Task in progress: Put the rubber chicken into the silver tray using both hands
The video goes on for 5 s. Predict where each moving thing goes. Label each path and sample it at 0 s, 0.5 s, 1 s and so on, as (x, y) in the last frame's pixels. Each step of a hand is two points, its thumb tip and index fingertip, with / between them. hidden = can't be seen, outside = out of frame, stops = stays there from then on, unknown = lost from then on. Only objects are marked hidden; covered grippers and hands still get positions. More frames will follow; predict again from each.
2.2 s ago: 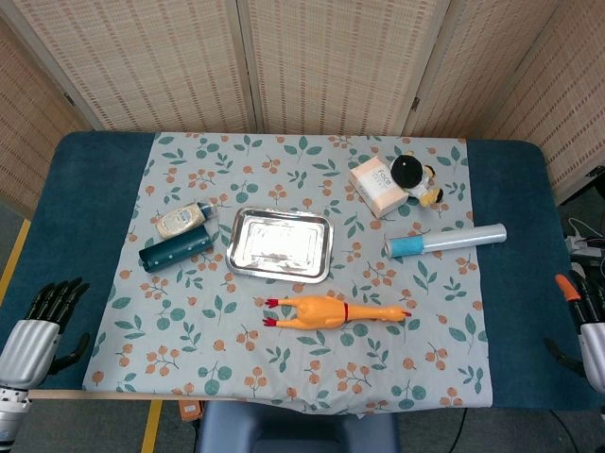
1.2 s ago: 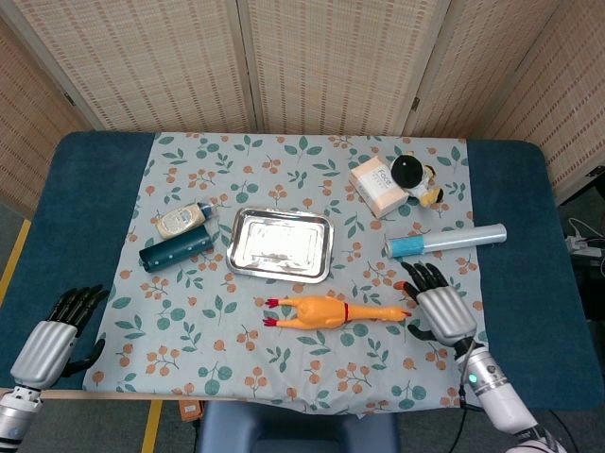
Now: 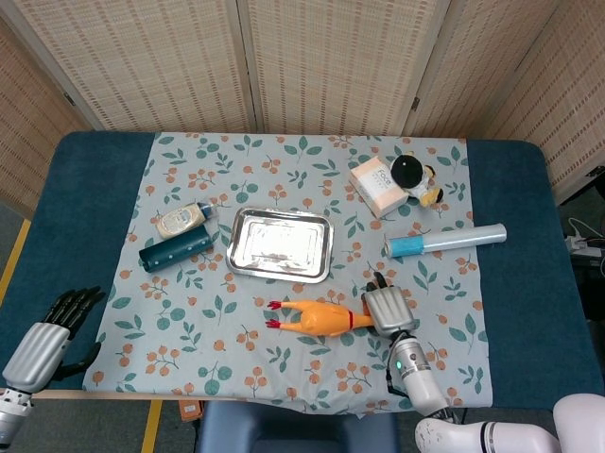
orange rubber chicken: (332, 318) (318, 307) (294, 297) (263, 297) (245, 299) (238, 302) (237, 304) (238, 299) stops
left robot hand: (99, 343)/(105, 293) (102, 343)/(109, 293) (143, 344)/(152, 292) (191, 337)/(203, 282) (215, 326)/(229, 273) (225, 324)/(239, 277) (228, 324)/(240, 285) (227, 316)/(237, 281) (227, 314)/(236, 280) (228, 315)/(237, 279) (228, 320)/(242, 271)
right robot hand: (369, 327)/(364, 303) (356, 314)/(355, 300) (334, 306)/(334, 292) (305, 306)/(305, 291) (286, 307)/(286, 292) (279, 306)/(278, 292) stops

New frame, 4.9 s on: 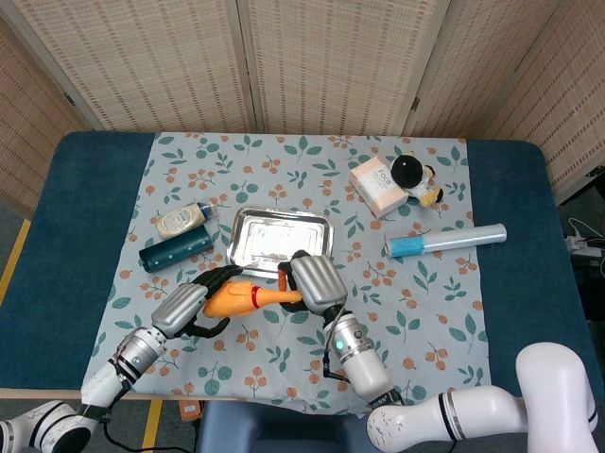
orange rubber chicken: (240, 299) (240, 301) (239, 297) (239, 298) (243, 302) (253, 293) (275, 269) (283, 239) (274, 235) (279, 236) (288, 231)
silver tray: (280, 244) (280, 244) (280, 244) (280, 244) (280, 244) (280, 244) (280, 244) (278, 244) (270, 243) stops
left robot hand: (229, 319)/(242, 270) (225, 323)/(240, 276) (223, 315)/(234, 280) (223, 315)/(233, 282) (235, 333)/(247, 276) (219, 318)/(230, 261) (182, 274)/(183, 219) (170, 281)/(173, 227) (169, 283)/(175, 231) stops
right robot hand: (282, 304)/(282, 290) (282, 304)/(282, 290) (281, 304)/(282, 290) (283, 305)/(283, 291) (285, 305)/(285, 291) (295, 299)/(296, 284) (316, 280)/(319, 266) (319, 258)/(324, 244) (307, 255)/(313, 242) (312, 257)/(314, 230) (316, 253)/(319, 207)

